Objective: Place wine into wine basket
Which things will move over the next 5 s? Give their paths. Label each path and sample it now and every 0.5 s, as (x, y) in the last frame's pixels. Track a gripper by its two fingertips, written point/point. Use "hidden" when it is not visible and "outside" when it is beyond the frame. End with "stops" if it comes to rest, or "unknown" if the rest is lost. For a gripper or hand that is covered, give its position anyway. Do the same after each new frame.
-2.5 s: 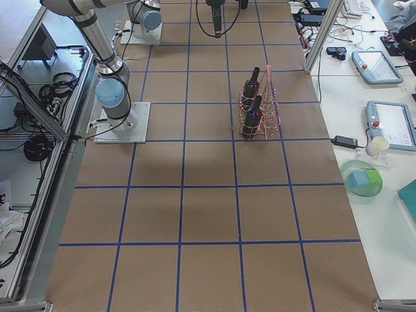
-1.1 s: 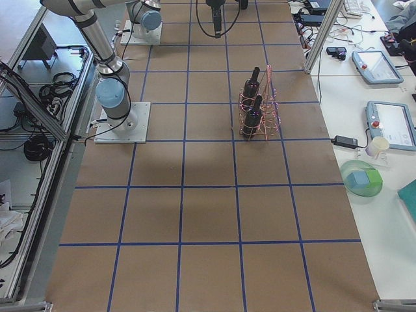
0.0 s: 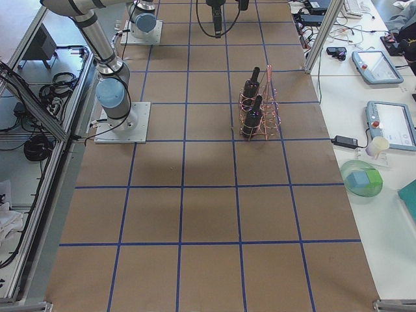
dark wine bottle: (243, 3) (238, 10) (228, 24) (221, 36) (218, 41) (216, 42) (214, 43) stops
robot's left gripper: outside outside (227, 7)/(227, 9) (221, 18)/(221, 20) (218, 24)/(218, 26) (217, 25)/(216, 28) (216, 26)/(216, 29) (216, 25)/(215, 29) (217, 13)/(216, 21) outside outside
robot's right gripper: (217, 26)/(218, 38) (217, 26)/(218, 38) (217, 26)/(218, 38) (217, 26)/(218, 38) (217, 27)/(218, 39) (217, 27)/(218, 39) (217, 27)/(218, 39) (216, 26)/(217, 38) (216, 27)/(217, 39) (219, 27)/(218, 39) (216, 17)/(213, 28)

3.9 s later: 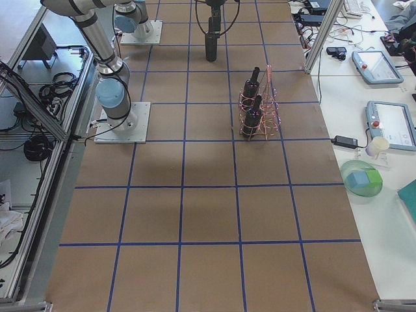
dark wine bottle: (211, 44) (211, 44) (211, 44) (211, 44) (211, 44) (211, 44) (212, 44) (212, 43) (214, 43) (219, 56) (223, 68)
robot's left gripper: (216, 16)/(216, 24) outside outside outside outside outside outside outside outside outside outside
robot's right gripper: (216, 26)/(217, 38) (218, 27)/(217, 39) (217, 19)/(215, 30) (209, 13)/(206, 22) (214, 17)/(211, 27) (217, 22)/(214, 31) (215, 26)/(214, 31) (214, 26)/(213, 30) (217, 22)/(216, 25) (221, 25)/(220, 29) (227, 42)/(228, 47)

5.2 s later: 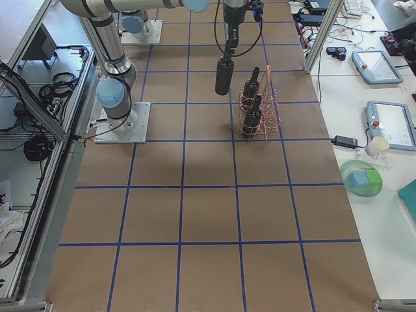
dark wine bottle: (225, 73) (238, 77) (251, 82) (257, 86) (256, 89) (254, 93) (252, 100) (251, 102) (250, 104) stops
robot's right gripper: (231, 48)/(232, 53) (249, 52)/(250, 57) (263, 60)/(264, 65) (264, 63)/(265, 68) (264, 65)/(265, 70) (263, 70)/(265, 75) (259, 80)/(261, 84) (257, 84)/(259, 89) (249, 66)/(254, 79) (220, 37)/(221, 50) (209, 28)/(208, 40)

